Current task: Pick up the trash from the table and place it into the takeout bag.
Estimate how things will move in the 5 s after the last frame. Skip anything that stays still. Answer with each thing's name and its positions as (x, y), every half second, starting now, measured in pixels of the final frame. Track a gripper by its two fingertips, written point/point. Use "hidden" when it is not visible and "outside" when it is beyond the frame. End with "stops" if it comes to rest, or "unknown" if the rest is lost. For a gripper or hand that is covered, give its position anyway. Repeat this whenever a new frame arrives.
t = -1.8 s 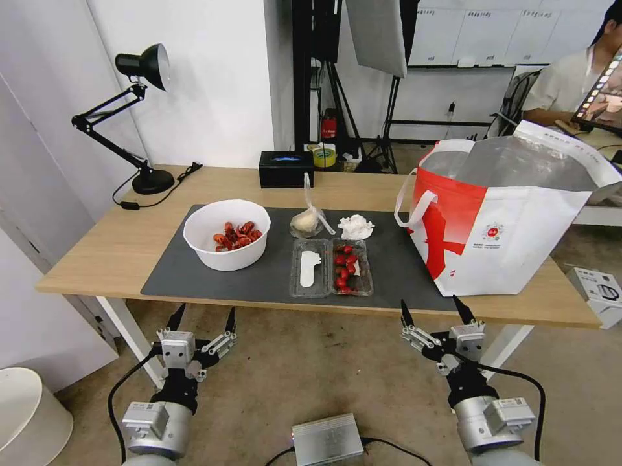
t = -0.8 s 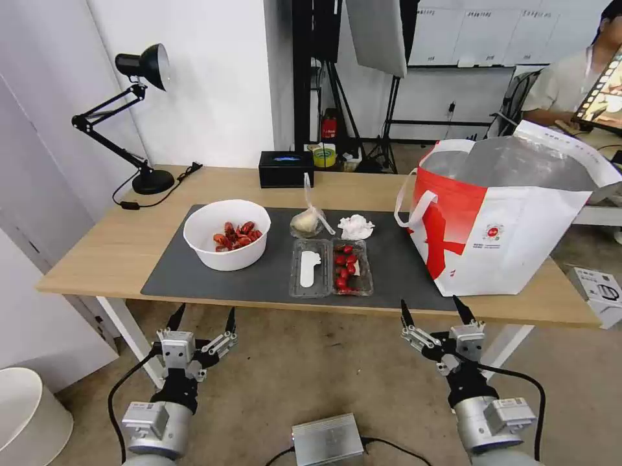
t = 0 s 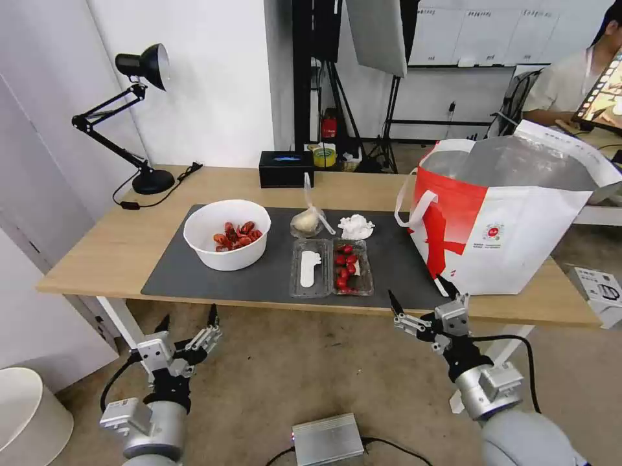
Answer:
robot's left gripper: (171, 320)/(218, 306) (206, 321)/(241, 300) (239, 319)/(266, 294) (267, 320)/(291, 294) (292, 312)/(316, 285) (307, 306)/(332, 280) (318, 305)/(344, 277) (326, 303)/(352, 276) (326, 300)/(352, 274) (325, 301)/(352, 274) (321, 300)/(347, 274)
robot's right gripper: (438, 276)/(391, 293) (439, 272)/(393, 290) (440, 273)/(394, 290) (444, 272)/(398, 288) (454, 273)/(407, 288) (460, 274)/(412, 288) (464, 274)/(415, 287) (466, 275)/(418, 287) (466, 276)/(417, 288) (466, 279)/(417, 290) (463, 282)/(414, 293)

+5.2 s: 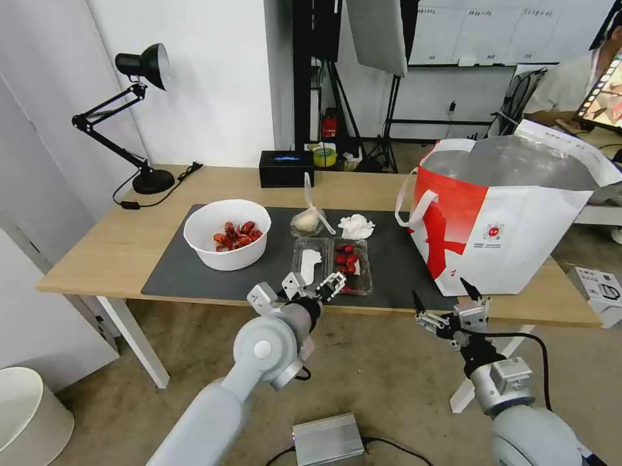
clear plastic clamshell box of cherry tomatoes: (331, 268) (331, 268) (331, 266) (331, 264) (333, 262) (337, 261) (343, 260) (349, 261) stops
robot's left gripper: (320, 300)/(346, 273) (317, 298)/(341, 270) (312, 296)/(336, 268) (308, 291)/(332, 262) (304, 282)/(326, 253) (304, 271)/(327, 242) (315, 266)/(339, 237) (329, 272)/(355, 245) (336, 276)/(363, 249) (313, 252)/(343, 233) (335, 247)/(349, 246)
robot's right gripper: (462, 282)/(414, 293) (459, 285)/(412, 297) (454, 288)/(407, 300) (453, 290)/(406, 302) (451, 291)/(404, 303) (450, 290)/(404, 302) (449, 288)/(403, 300) (450, 288)/(404, 300) (454, 287)/(407, 299) stops

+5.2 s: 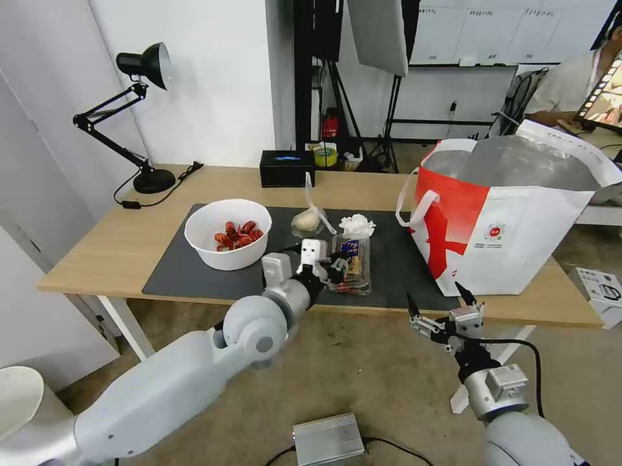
robot's left gripper: (348, 253)/(354, 254) (352, 262)/(352, 262) (345, 275)/(346, 275) (343, 281)/(343, 281) (345, 281)/(346, 281) (355, 278)/(356, 278) stops
robot's right gripper: (457, 286)/(409, 296) (462, 282)/(414, 292) (462, 279)/(414, 287) (430, 278)/(392, 271) (420, 270)/(387, 256) (423, 261)/(392, 243) (407, 263)/(378, 244) (396, 260)/(368, 240) (387, 255)/(359, 236) (379, 256)/(351, 236) (376, 257)/(348, 239)

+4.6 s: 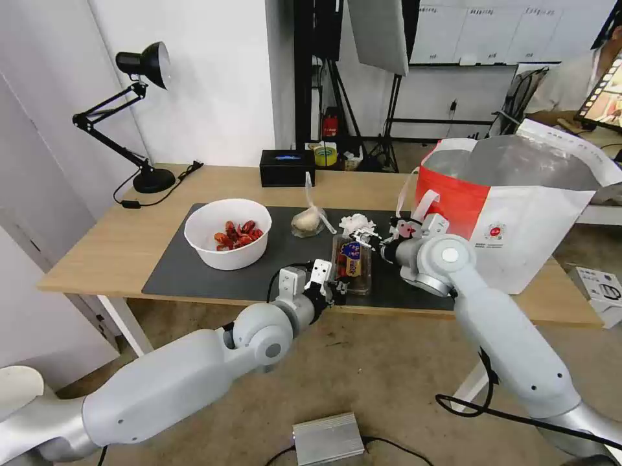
clear plastic clamshell box of cherry tomatoes: (351, 264) (351, 264) (351, 264) (349, 264) (347, 264) (347, 264) (348, 264) (348, 263) (352, 261) (356, 249) (368, 225)
robot's left gripper: (351, 278)/(352, 278) (353, 278)/(353, 278) (352, 276)/(353, 276) (353, 275)/(353, 275) (350, 274)/(350, 274) (348, 270)/(348, 270) (345, 262)/(345, 262) (330, 258)/(338, 259) (300, 256)/(330, 259) (283, 259)/(321, 262) (264, 264)/(302, 265)
robot's right gripper: (378, 256)/(350, 236) (375, 258)/(346, 239) (370, 258)/(341, 239) (366, 259)/(341, 243) (357, 258)/(347, 251) (353, 256)/(352, 256) (354, 255)/(353, 255) (356, 251)/(355, 250) (357, 241)/(357, 241) (362, 228)/(361, 228) (364, 196)/(364, 195)

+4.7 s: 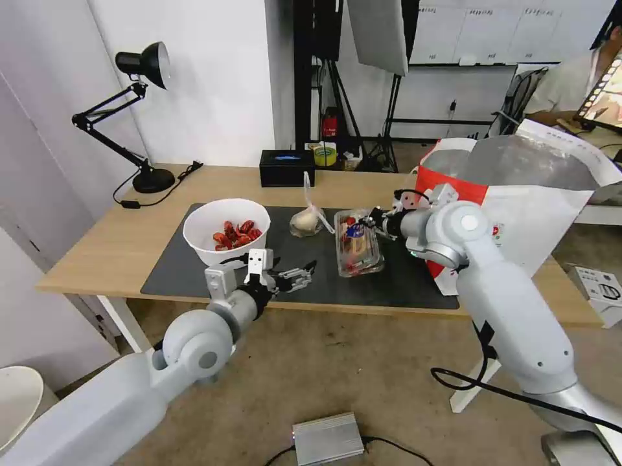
clear plastic clamshell box of cherry tomatoes: (358, 243) (375, 213) (392, 182) (412, 156) (447, 143) (482, 131) (497, 145) (504, 153) (501, 158) stops
robot's left gripper: (275, 260)/(313, 263) (246, 264)/(285, 263) (241, 264)/(280, 262) (241, 267)/(280, 264) (242, 267)/(281, 265) (240, 268)/(279, 266) (240, 269)/(279, 267) (241, 269)/(280, 267) (241, 271)/(280, 269) stops
robot's right gripper: (362, 217)/(362, 217) (356, 176)/(356, 176) (381, 155)/(381, 154) (419, 129)/(418, 128) (459, 118)/(459, 118) (499, 108)/(499, 107) (514, 122)/(514, 121) (523, 133)/(523, 133) (517, 141)/(517, 141) (524, 130)/(524, 130) (520, 138)/(520, 137)

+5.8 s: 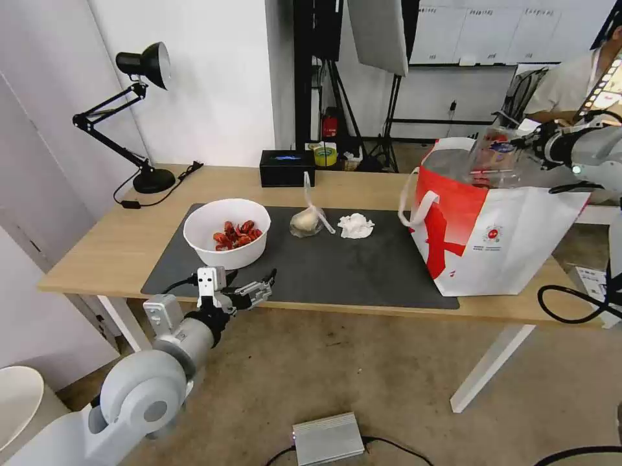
clear plastic clamshell box of cherry tomatoes: (497, 162) (495, 162) (490, 173) (483, 187) (476, 193) (476, 193) hidden (476, 194) stops
robot's left gripper: (236, 273)/(276, 271) (236, 275)/(276, 273) (237, 276)/(277, 274) (236, 276)/(276, 274) (232, 274)/(272, 271) (231, 276)/(271, 273) (215, 275)/(256, 272) (192, 277)/(235, 274) (175, 284)/(220, 281) (166, 291)/(212, 287) (158, 302)/(205, 298)
robot's right gripper: (517, 140)/(517, 140) (515, 141)/(514, 140) (509, 143)/(508, 140) (509, 152)/(503, 125) (508, 153)/(498, 110) (498, 147)/(483, 108) (449, 166)/(410, 172) (446, 195)/(407, 212) (453, 244)/(414, 260) (468, 277)/(427, 286) (467, 293)/(426, 301)

